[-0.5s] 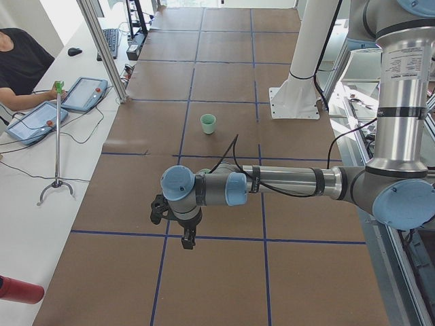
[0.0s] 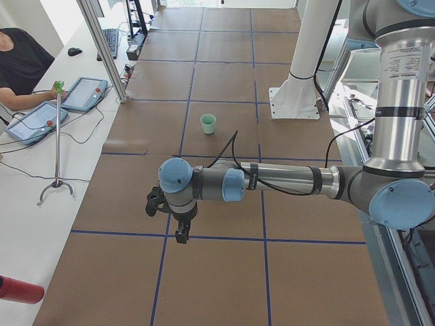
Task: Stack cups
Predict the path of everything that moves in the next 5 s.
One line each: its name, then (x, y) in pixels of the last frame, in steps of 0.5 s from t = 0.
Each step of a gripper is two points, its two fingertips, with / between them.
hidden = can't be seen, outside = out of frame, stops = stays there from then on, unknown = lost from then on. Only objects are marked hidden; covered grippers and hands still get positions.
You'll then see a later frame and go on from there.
light green cup: hidden hidden (205, 179) (205, 179) (205, 179) (205, 178) (205, 175) (205, 165) (203, 138) (202, 112) (203, 105)
black robot gripper: (181, 242)/(182, 236) (179, 216)/(181, 210) (181, 193)/(182, 188) (198, 194)/(199, 188) (202, 195)/(203, 189) (204, 193)/(205, 187) (204, 187)/(205, 182) (204, 175)/(204, 171) (204, 147)/(204, 144) (203, 118)/(203, 116) (205, 110)/(204, 108)

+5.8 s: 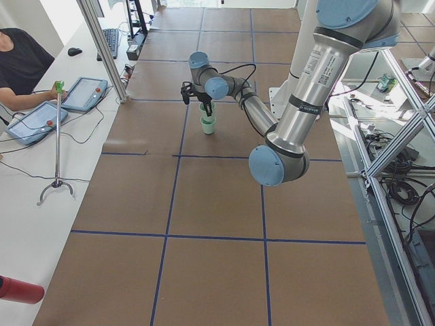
light green cup: (207, 111) (207, 113) (208, 117) (208, 122) stops
black robot gripper: (209, 116)/(208, 114) (209, 117)/(208, 115) (209, 119)/(207, 116) (202, 124)/(199, 121) (180, 140)/(176, 136) (169, 165)/(166, 160) (174, 202)/(172, 197) (178, 238)/(177, 233) (180, 243)/(180, 238) (183, 248)/(183, 242) (184, 251)/(185, 245)

